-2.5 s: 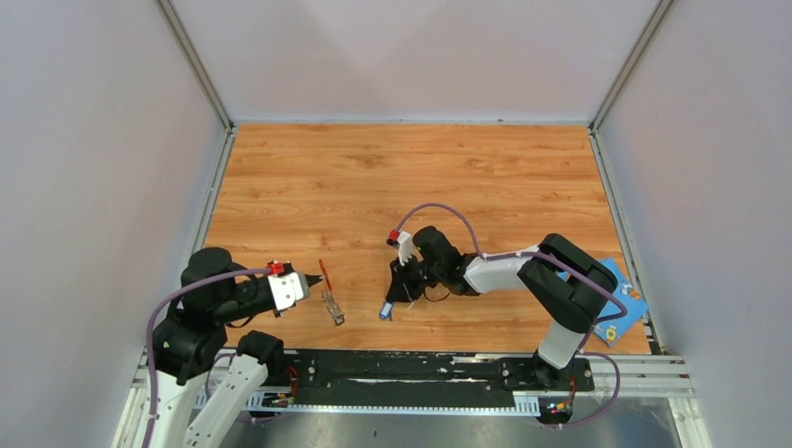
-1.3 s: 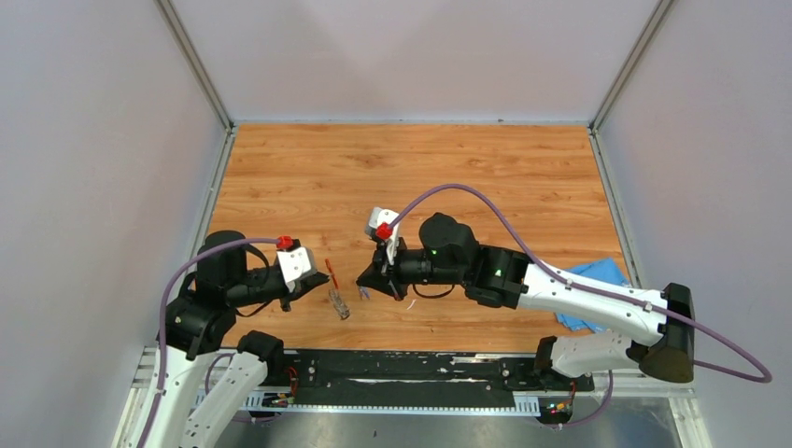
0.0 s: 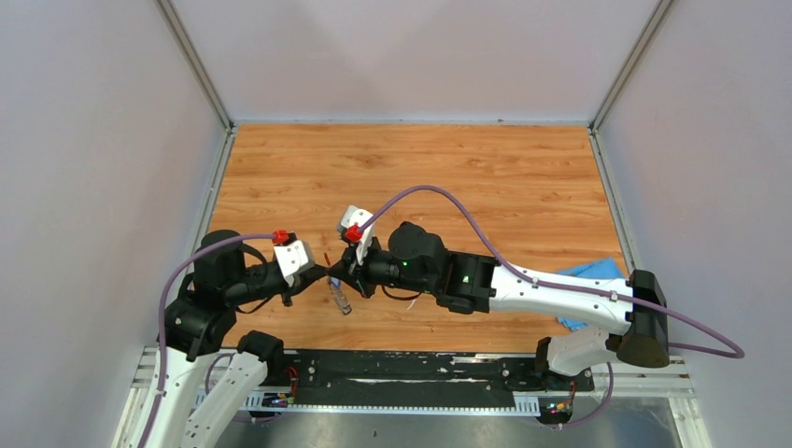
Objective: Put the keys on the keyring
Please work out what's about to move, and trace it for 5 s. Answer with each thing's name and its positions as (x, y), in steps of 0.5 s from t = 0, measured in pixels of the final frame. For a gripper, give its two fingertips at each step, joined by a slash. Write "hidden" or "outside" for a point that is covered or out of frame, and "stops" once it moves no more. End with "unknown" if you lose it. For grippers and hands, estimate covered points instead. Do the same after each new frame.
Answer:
metal keyring with red handle: (334, 281) (333, 282) (332, 281) (331, 281) (330, 282) (330, 284) (335, 288) (339, 292) (340, 292) (346, 290) (348, 292)
key with blue tag: (335, 281) (334, 280) (333, 279) (333, 278) (335, 279) (339, 282) (344, 289) stops
key with black tag: (345, 308) (345, 314) (345, 313) (344, 312) (342, 313) (344, 315) (348, 320) (349, 324) (350, 322) (355, 313) (354, 316)
robot's left gripper: (330, 270)/(330, 270) (329, 271)/(329, 271) (328, 271)/(328, 271) (327, 271)/(327, 271) (327, 272)/(327, 272) (327, 273)/(327, 273) (330, 278)/(330, 278) (335, 283)/(335, 283) (335, 284)/(335, 284) (333, 278)/(335, 292) (338, 272)/(339, 283)
robot's right gripper: (327, 271)/(327, 271) (328, 269)/(328, 269) (329, 268)/(329, 268) (331, 264)/(331, 264) (335, 264)/(335, 264) (337, 267)/(340, 263) (349, 273)/(354, 251) (342, 290)/(340, 273) (334, 284)/(333, 282) (337, 271)/(337, 271) (338, 283)/(338, 283)

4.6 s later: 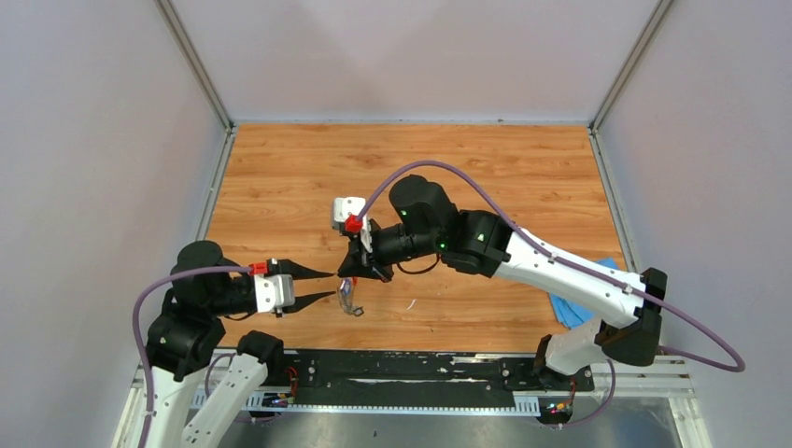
key with black tag: (356, 311) (355, 320) (353, 333) (350, 328) (349, 313) (351, 309) (351, 317) (350, 306) (354, 328) (352, 336) (347, 330)
robot's left gripper: (334, 275)/(336, 290) (338, 275)/(339, 281) (340, 281)/(340, 281) (341, 279)/(341, 279) (339, 271)/(339, 271) (339, 266)/(339, 266) (339, 265)/(339, 265) (338, 263)/(339, 268) (342, 255)/(343, 270) (350, 273)/(349, 283) (350, 278)/(350, 278)
robot's right gripper: (338, 274)/(338, 274) (339, 282)/(339, 282) (335, 282)/(335, 282) (348, 280)/(350, 260) (347, 277)/(352, 260) (341, 271)/(342, 262) (339, 271)/(339, 266) (341, 268)/(341, 268) (349, 268)/(349, 268) (351, 274)/(351, 274) (348, 279)/(348, 279)

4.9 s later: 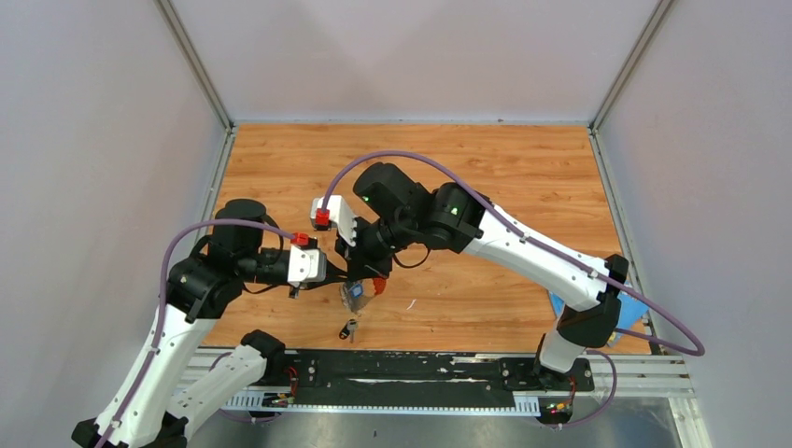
key with blue tag: (356, 292) (359, 281) (362, 269) (361, 263) (361, 263) (363, 262) (364, 262) (364, 261) (364, 257) (363, 252) (383, 261)
robot's left gripper: (350, 277)/(350, 278) (348, 278)/(348, 278) (348, 278)/(348, 278) (340, 260)/(340, 278) (334, 265)/(333, 287) stops
robot's right gripper: (348, 278)/(348, 278) (344, 282)/(344, 274) (363, 276)/(366, 261) (371, 279)/(380, 265) (375, 274)/(389, 263) (364, 259)/(373, 243) (360, 265)/(365, 250) (362, 263)/(365, 255) (363, 259)/(363, 259) (359, 251)/(359, 251) (378, 259)/(378, 259)

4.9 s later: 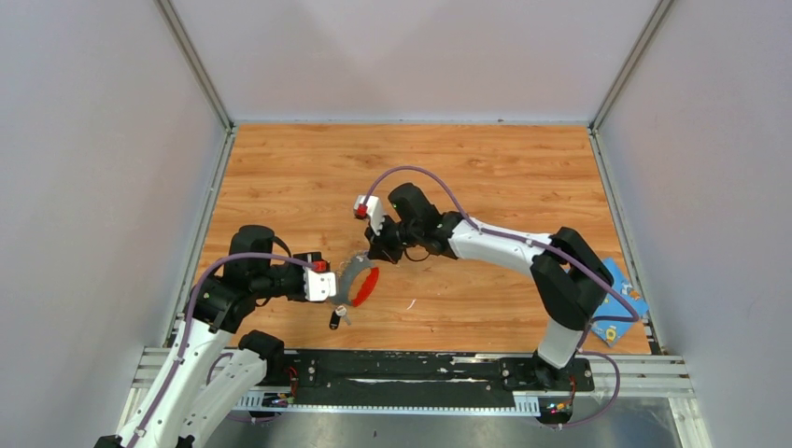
metal keyring with red handle: (356, 280) (356, 280) (356, 280) (356, 280) (356, 280) (356, 280) (355, 284) (353, 280) (350, 284) (349, 283) (347, 298)
key with blue tag: (372, 256) (393, 263) (406, 266) stops
key with black tag: (337, 319) (337, 319) (337, 319) (337, 319) (336, 318) (335, 317) (337, 324) (342, 313) (350, 306) (352, 299) (349, 325)
robot's left gripper: (330, 264)/(331, 283) (334, 265)/(334, 290) (332, 264)/(333, 291) (331, 264)/(332, 291) (331, 265)/(332, 290) (330, 265)/(332, 289) (329, 263)/(331, 285) (327, 242)/(331, 263) (335, 266)/(336, 281) (339, 274)/(340, 288) (342, 278)/(342, 288)
robot's right gripper: (368, 257)/(368, 257) (393, 266)/(399, 256) (359, 249)/(370, 235) (356, 256)/(364, 247) (359, 254)/(364, 248) (358, 250)/(358, 250) (353, 254)/(353, 254) (343, 262)/(343, 262) (344, 270)/(344, 270) (345, 280)/(345, 280) (342, 281)/(342, 281)

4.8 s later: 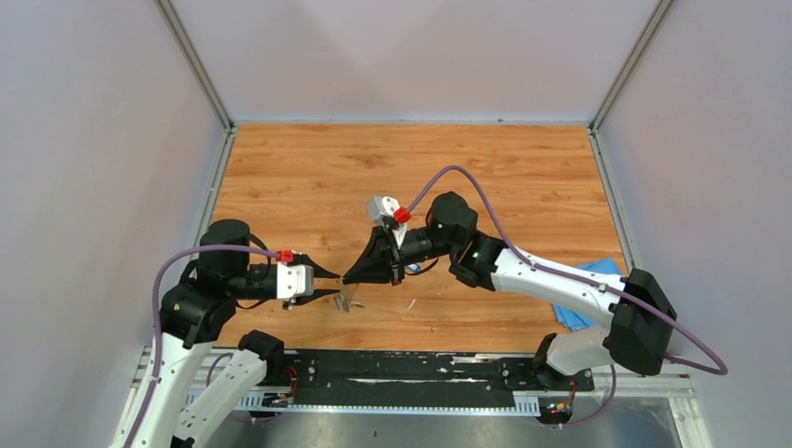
metal keyring with red handle: (348, 291) (345, 310) (349, 296) (346, 293) (342, 306) (343, 299) (348, 276) (346, 283) (342, 289) (341, 279) (344, 288)
key with black tag: (350, 304) (347, 358) (345, 310) (349, 310) (347, 345) (345, 325) (355, 299) (356, 324) (349, 328) (351, 307) (360, 326)
robot's left gripper: (341, 278)/(341, 289) (342, 280)/(342, 286) (342, 283)/(342, 283) (342, 285)/(342, 285) (337, 293)/(337, 293) (336, 294)/(336, 294) (343, 283)/(343, 283) (340, 269)/(340, 269) (338, 273)/(338, 273) stops
robot's right gripper: (342, 281)/(342, 281) (340, 284)/(340, 284) (340, 283)/(340, 283) (338, 285)/(337, 284) (357, 287)/(353, 267) (362, 286)/(358, 267) (352, 290)/(349, 273) (391, 252)/(398, 240) (404, 268)/(412, 260) (400, 263)/(408, 255) (401, 262)/(405, 257)

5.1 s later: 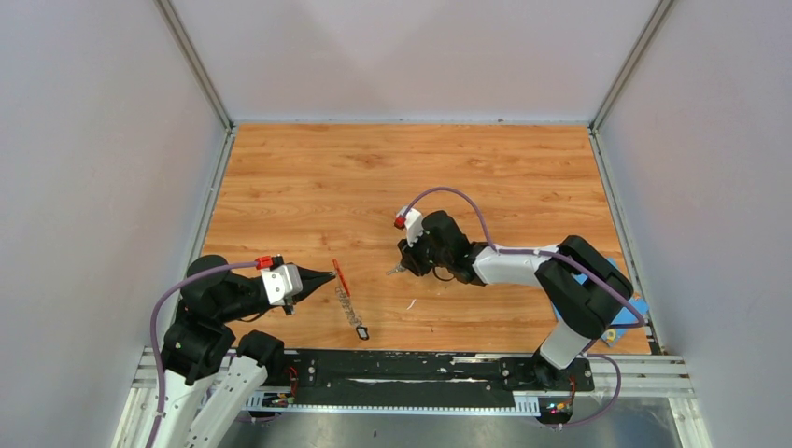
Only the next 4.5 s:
metal keyring with red handle: (344, 291) (342, 290) (338, 277) (339, 279) (338, 276) (339, 279) stops
key with black tag: (363, 332) (361, 331) (347, 304) (350, 309) (348, 302) (350, 308) (354, 319) (351, 310) (351, 308) (353, 315)

